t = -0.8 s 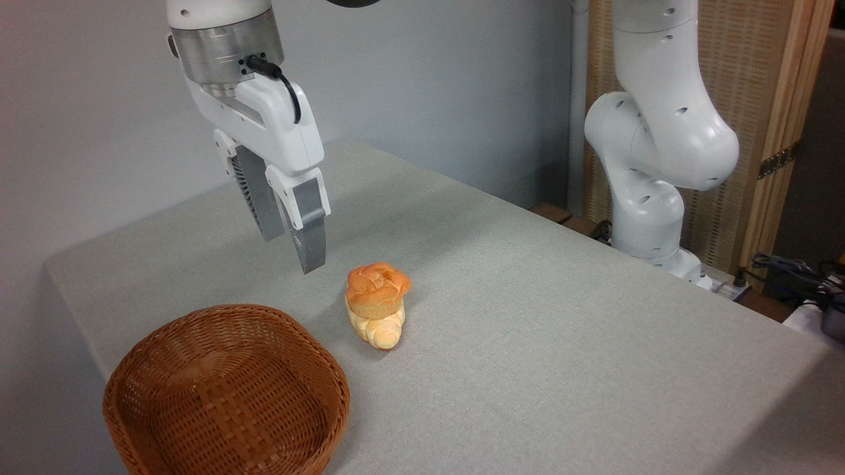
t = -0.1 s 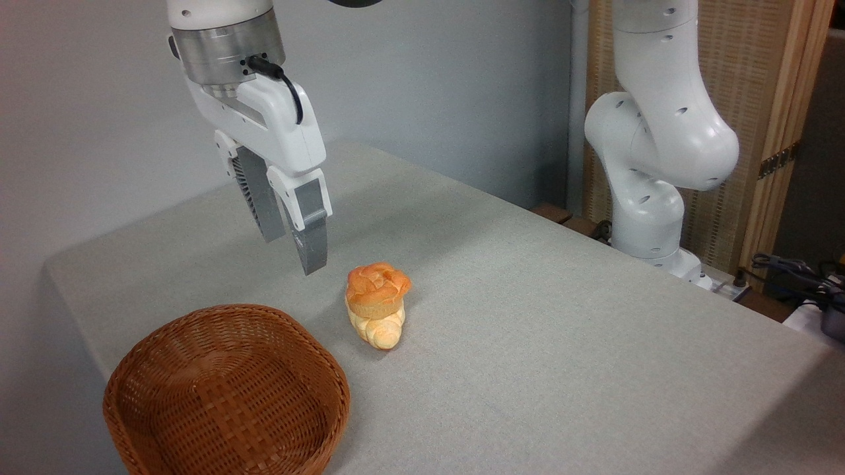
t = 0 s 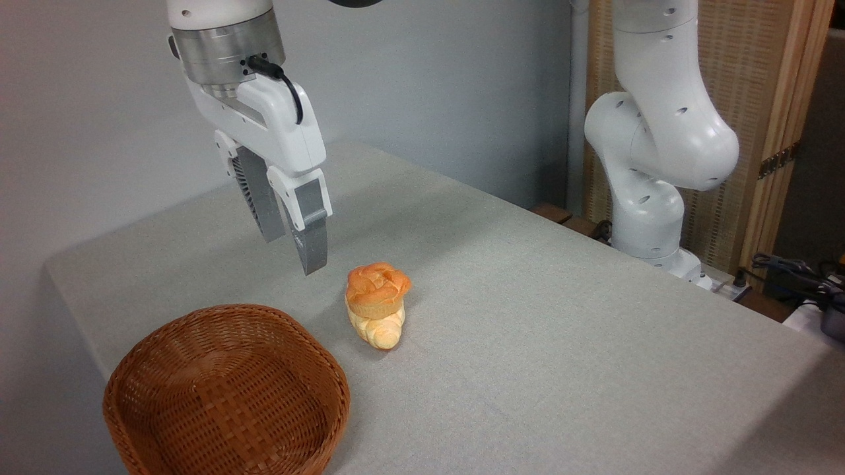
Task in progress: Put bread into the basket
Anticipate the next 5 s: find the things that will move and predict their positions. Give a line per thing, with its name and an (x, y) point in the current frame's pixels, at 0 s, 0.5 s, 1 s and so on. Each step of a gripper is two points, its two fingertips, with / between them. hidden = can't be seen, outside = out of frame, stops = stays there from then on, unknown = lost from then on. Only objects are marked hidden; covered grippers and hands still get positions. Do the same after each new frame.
orange-topped muffin bread: (378, 290) (378, 290) (378, 290) (378, 290) (378, 290) (378, 290) (378, 292) (379, 295) (379, 296) (364, 292) (323, 305)
robot gripper: (316, 270)/(276, 239) (320, 270)/(280, 238) (325, 270)/(284, 238) (331, 272)/(291, 240) (343, 280)/(307, 248) (377, 291)/(346, 260) (395, 298)/(366, 268) (393, 305)/(366, 273) (391, 308)/(367, 278) (374, 301)/(354, 277) (333, 302)/(313, 276)

